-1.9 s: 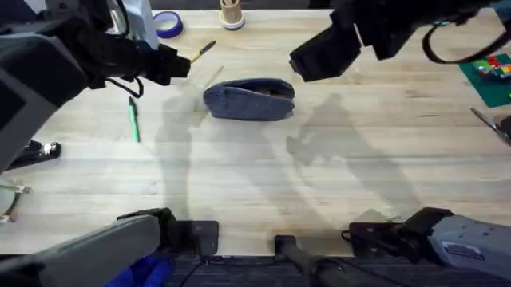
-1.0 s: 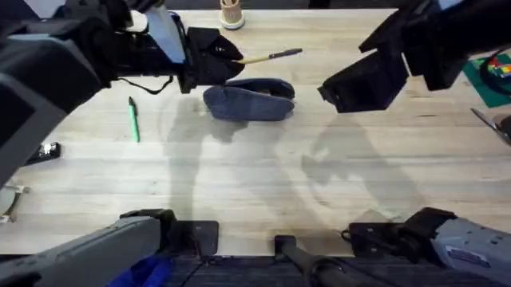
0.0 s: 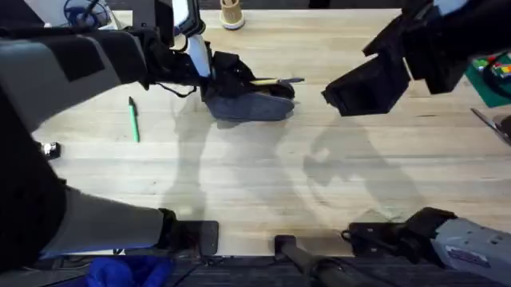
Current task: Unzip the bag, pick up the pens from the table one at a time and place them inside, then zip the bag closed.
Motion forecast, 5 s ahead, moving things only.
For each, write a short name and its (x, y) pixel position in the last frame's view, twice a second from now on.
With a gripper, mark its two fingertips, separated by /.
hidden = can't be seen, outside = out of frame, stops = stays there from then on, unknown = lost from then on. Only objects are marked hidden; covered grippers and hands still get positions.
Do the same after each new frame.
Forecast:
yellow pen: (275, 81) (269, 89) (263, 92) stops
robot's left gripper: (256, 81)/(256, 81) (252, 88)/(252, 88) (248, 90)/(248, 90) (242, 76)/(251, 106) (235, 66)/(247, 97) (189, 64)/(217, 86) (142, 96)/(180, 106) (103, 106)/(145, 106) (104, 108)/(143, 107) (114, 113)/(149, 111) (121, 116)/(151, 114)
robot's right gripper: (326, 88)/(364, 51) (326, 89)/(364, 51) (325, 90)/(363, 53) (330, 93)/(369, 56) (331, 93)/(370, 56) (331, 92)/(369, 55) (326, 82)/(366, 44) (327, 64)/(372, 25) (328, 62)/(373, 23) stops

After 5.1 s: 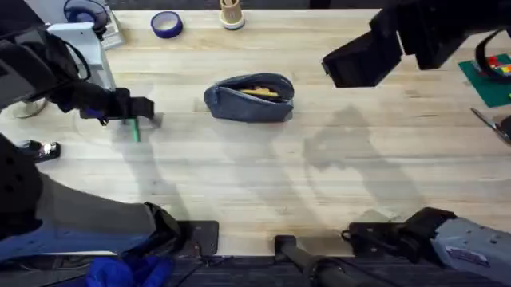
green pen: (134, 120) (137, 118) (137, 118) (165, 90) (194, 63) (222, 35) (248, 54) (275, 73) (259, 90) (257, 97) (263, 105)
robot's left gripper: (124, 115)/(148, 114) (136, 113)/(136, 113) (136, 112)/(136, 112) (140, 91)/(140, 91) (165, 56)/(165, 56) (223, 32)/(223, 32) (265, 41)/(265, 41) (274, 72)/(274, 72) (259, 89)/(259, 89) (250, 93)/(251, 95) (245, 79)/(255, 109)
robot's right gripper: (327, 59)/(373, 19) (327, 59)/(373, 19) (327, 59)/(373, 19) (328, 56)/(374, 16) (328, 55)/(375, 15) (329, 58)/(376, 20) (332, 68)/(379, 33) (336, 67)/(384, 33) stops

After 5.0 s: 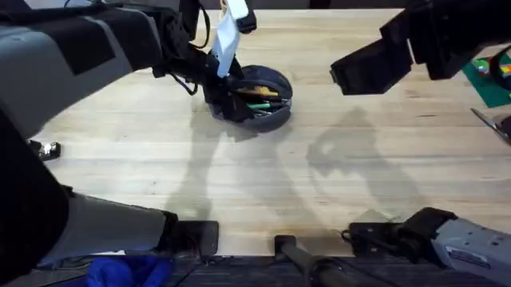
robot's left gripper: (245, 79)/(255, 109) (245, 75)/(255, 106) (225, 59)/(241, 95) (188, 64)/(209, 101) (161, 56)/(184, 95) (169, 61)/(186, 97) (177, 72)/(189, 105) stops
robot's right gripper: (336, 68)/(384, 33) (336, 68)/(384, 33) (336, 68)/(384, 33) (335, 64)/(383, 30) (334, 62)/(383, 28) (332, 55)/(381, 20) (329, 53)/(378, 20) (298, 36)/(345, 28) (240, 44)/(298, 57) (205, 79)/(255, 99) (200, 95)/(244, 116)

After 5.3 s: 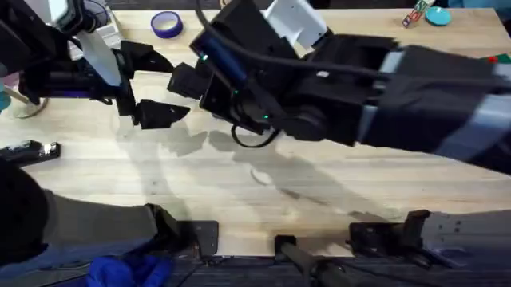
robot's right gripper: (190, 92)/(232, 113) (186, 93)/(225, 112) (189, 88)/(227, 105) (188, 89)/(224, 104) (202, 87)/(228, 99) (210, 89)/(227, 97) (219, 91)/(226, 95) (223, 92)/(223, 92) (219, 88)/(219, 88) (213, 74)/(213, 74) (213, 74)/(213, 74)

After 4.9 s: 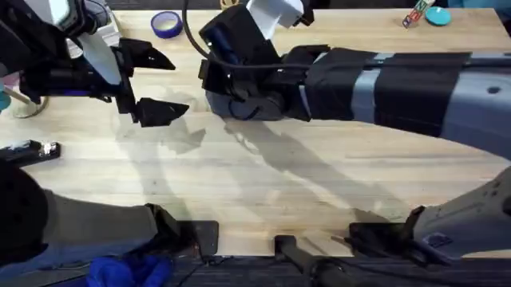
robot's left gripper: (175, 69)/(188, 103) (166, 57)/(181, 93) (168, 56)/(184, 85) (195, 67)/(206, 93) (212, 69)/(219, 97) (218, 72)/(224, 97) (224, 84)/(224, 85) stops
robot's right gripper: (213, 74)/(213, 74) (213, 74)/(213, 74) (215, 72)/(215, 72) (215, 72)/(215, 72) (216, 73)/(216, 73) (216, 73)/(216, 73) (216, 74)/(217, 74) (217, 74)/(217, 74) (225, 78)/(226, 78) (237, 77)/(237, 77) (251, 73)/(252, 73)

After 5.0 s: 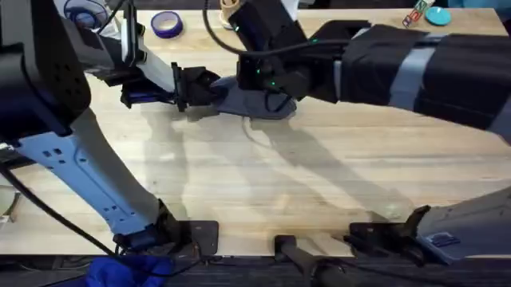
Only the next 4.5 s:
robot's right gripper: (251, 73)/(252, 73) (268, 71)/(268, 71) (289, 72)/(289, 72) (310, 79)/(310, 79) (317, 92)/(317, 92) (318, 100)/(318, 100) (325, 92)/(325, 92) (325, 101)/(325, 101) (323, 100)/(325, 101) (319, 71)/(345, 93)

